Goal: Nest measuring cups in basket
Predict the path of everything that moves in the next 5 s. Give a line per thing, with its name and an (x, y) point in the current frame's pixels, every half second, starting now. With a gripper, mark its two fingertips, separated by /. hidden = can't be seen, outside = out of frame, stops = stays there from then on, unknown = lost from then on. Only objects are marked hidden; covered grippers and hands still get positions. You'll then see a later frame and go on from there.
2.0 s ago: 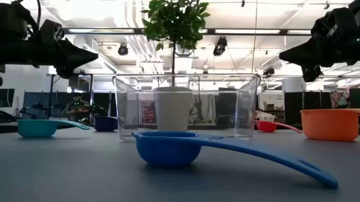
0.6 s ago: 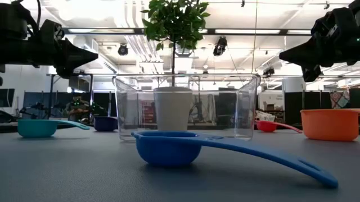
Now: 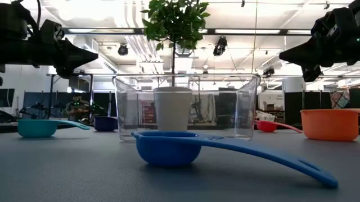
robot's right gripper: (279, 70)/(279, 70) (279, 70)/(279, 70) (279, 70)/(279, 70) (279, 70)/(279, 70) (279, 70)/(279, 70) (279, 70)/(279, 70) (279, 70)/(279, 70) (277, 62)/(277, 62) (281, 28)/(281, 28) (279, 31)/(279, 31) (334, 39)/(334, 40)

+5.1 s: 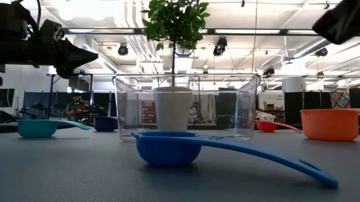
green measuring cup: hidden hidden hidden hidden (329, 63) (334, 94) (333, 112) (333, 117) stops
robot's left gripper: (97, 57)/(97, 57) (97, 57)/(97, 57) (97, 57)/(97, 57) (97, 57)/(97, 57) (97, 57)/(97, 57) (97, 57)/(97, 57) (97, 57)/(97, 57) (97, 57)/(97, 57) (97, 57)/(97, 57) (97, 53)/(97, 53) (86, 15)/(86, 15)
robot's right gripper: (347, 43)/(344, 45) outside outside outside (323, 66)/(323, 66) (332, 89)/(332, 89) (327, 94)/(327, 95) (294, 65)/(294, 69) (279, 17)/(274, 26) outside outside

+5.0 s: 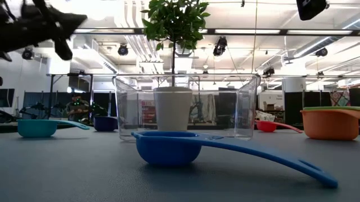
yellow measuring cup: hidden hidden hidden hidden hidden hidden hidden hidden (24, 62) (115, 6) (177, 9)
robot's left gripper: (86, 15)/(86, 15) (88, 4)/(88, 4) (106, 11)/(106, 11) outside outside outside outside outside outside (129, 12)/(129, 12) (183, 12)/(183, 12)

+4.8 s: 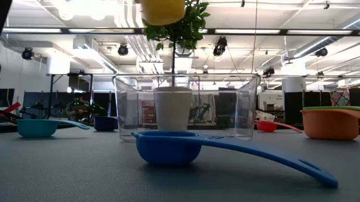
yellow measuring cup: (163, 9) (199, 9) (200, 11) (201, 12) (208, 16) (237, 28) (277, 58) (302, 84) (314, 88) (325, 93) (332, 111)
robot's left gripper: (165, 13)/(165, 13) (194, 13)/(194, 13) (195, 17)/(195, 17) (195, 17)/(195, 17) (191, 20)/(191, 19) outside outside (135, 20)/(136, 14) (131, 21)/(132, 16) (131, 22)/(132, 17) (129, 30)/(130, 25)
robot's right gripper: outside outside (227, 6)/(223, 12) (227, 10)/(225, 14) (230, 15)/(228, 18) (261, 28)/(260, 31) (298, 55)/(299, 59) (326, 76)/(329, 79) (340, 72)/(345, 75) (358, 83)/outside (354, 81)/outside

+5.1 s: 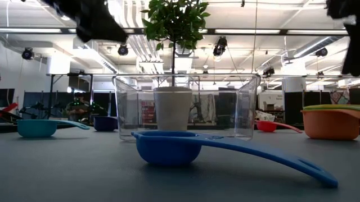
dark purple measuring cup: (106, 123) (106, 123) (106, 123) (106, 123) (99, 104) (106, 63) (141, 40) (155, 36) (161, 34) stops
robot's left gripper: (124, 43)/(127, 39) (110, 91)/(113, 91) (104, 114)/(106, 117) (102, 122)/(104, 125) (103, 105)/(103, 105) (111, 59)/(111, 59) (145, 38)/(145, 38) (165, 30)/(165, 30) (165, 30)/(165, 30) stops
robot's right gripper: (345, 73)/(356, 74) (318, 43)/(324, 49) (320, 40)/(324, 48) (320, 39)/(323, 47) (314, 31)/(316, 41) outside outside (191, 7)/(197, 13) (182, 19)/(189, 24) (185, 24)/(189, 26) (187, 25)/(189, 27)

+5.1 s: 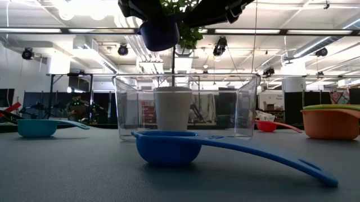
dark purple measuring cup: (162, 34) (171, 70) (179, 107) (182, 121) (181, 121) (179, 121) (184, 111) (201, 42) (206, 5) stops
robot's left gripper: (167, 29)/(167, 28) (155, 16)/(158, 11) (150, 20)/(153, 15) (162, 59)/(163, 54) (174, 90)/(172, 88) (184, 117)/(182, 118) (187, 111)/(187, 111) (196, 42)/(196, 42) outside outside outside
robot's right gripper: (187, 25)/(189, 27) (210, 28)/(212, 29) (246, 14)/(246, 14) (245, 12)/(246, 14) (245, 12)/(246, 15) (246, 13)/(247, 16) (246, 14)/(247, 17) outside (251, 6)/(255, 8) (210, 3)/(220, 6) (202, 12)/(210, 14)

